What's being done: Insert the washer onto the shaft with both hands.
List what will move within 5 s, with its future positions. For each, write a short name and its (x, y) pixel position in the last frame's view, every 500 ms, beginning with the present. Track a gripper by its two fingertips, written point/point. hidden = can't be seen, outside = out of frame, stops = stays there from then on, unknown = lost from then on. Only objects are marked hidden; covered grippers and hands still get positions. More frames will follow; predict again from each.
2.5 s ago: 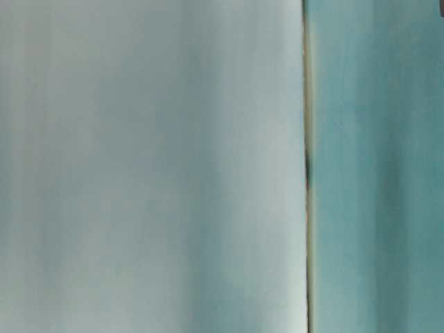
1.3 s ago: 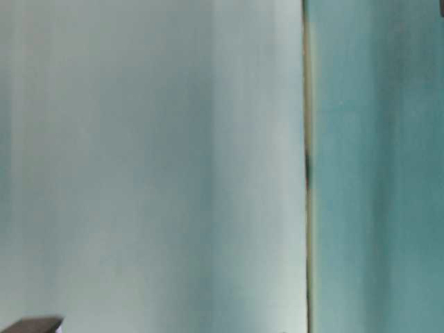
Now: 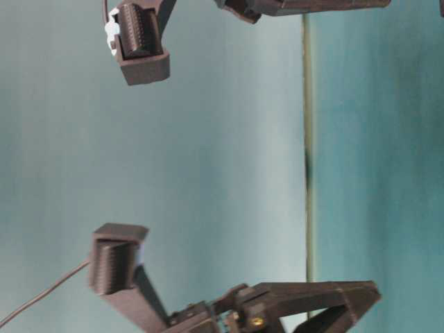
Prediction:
left gripper: (379, 295)/(373, 287) (417, 303)/(386, 284) (442, 304)/(403, 279) (443, 298)/(433, 275) (443, 296)/(443, 273) (443, 296)/(443, 273) (443, 293)/(443, 272) (443, 291)/(441, 271) stops
right gripper: (420, 0)/(389, 0) (425, 0)/(390, 10) (434, 0)/(397, 19) (443, 0)/(416, 24) (443, 0)/(430, 20) (443, 0)/(434, 16) (443, 0)/(434, 18) (443, 0)/(434, 19) (443, 0)/(436, 18) (443, 0)/(438, 18) (443, 0)/(440, 16)

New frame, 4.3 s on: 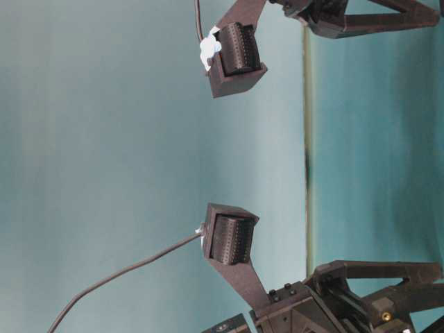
threaded steel shaft: (443, 6) (443, 6) hidden hidden hidden hidden hidden (415, 46) (391, 54) (366, 62) (361, 67)
silver ring washer: hidden hidden hidden hidden hidden hidden hidden (416, 267) (378, 237) (341, 208) (322, 187)
left gripper: (443, 291)/(441, 271) (443, 291)/(441, 271) (443, 287)/(442, 274) (443, 284)/(443, 276) (443, 285)/(443, 276) (443, 286)/(443, 278) (439, 282)/(434, 274) (426, 270)/(416, 263) (388, 239)/(379, 234) (349, 207)/(342, 205) (330, 185)/(323, 184)
right gripper: (443, 0)/(438, 18) (443, 0)/(438, 17) (443, 0)/(442, 15) (443, 0)/(443, 13) (443, 1)/(443, 13) (443, 1)/(443, 13) (443, 13)/(437, 22) (437, 27)/(425, 33) (414, 39)/(402, 42) (391, 50)/(380, 52) (386, 56)/(375, 57)

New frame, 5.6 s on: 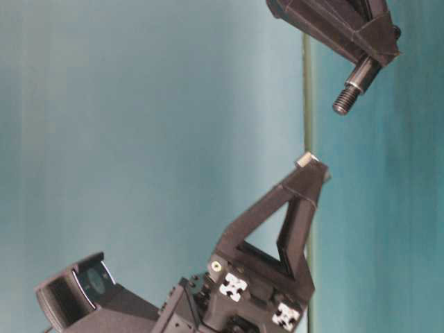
threaded steel shaft: (367, 70) (359, 83) (358, 85) (356, 88) (357, 97) (352, 105) (352, 107) (352, 109) stops
silver ring washer: (313, 168) (317, 145) (331, 135) (330, 128) (341, 124) (349, 112) stops
left gripper: (320, 164)/(314, 164) (324, 140)/(318, 141) (338, 128)/(332, 130) (337, 119)/(331, 122) (348, 115)/(342, 118) (357, 103)/(352, 107) (361, 100)/(355, 104) (363, 101)/(357, 105) (350, 116)/(343, 114) (351, 227)/(327, 220) (345, 279)/(322, 264)
right gripper: (393, 60)/(382, 60) (386, 74)/(375, 75) (385, 76)/(374, 76) (382, 79)/(372, 80) (384, 88)/(374, 88) (379, 97)/(369, 96) (378, 99)/(368, 97) stops

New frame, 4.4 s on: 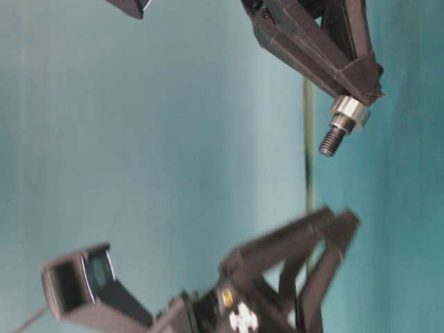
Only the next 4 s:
left gripper: (352, 216)/(328, 212) (345, 277)/(322, 262) (347, 288)/(324, 271) (353, 296)/(328, 277) (355, 298)/(330, 279) (354, 296)/(329, 278) (351, 293)/(327, 275) stops

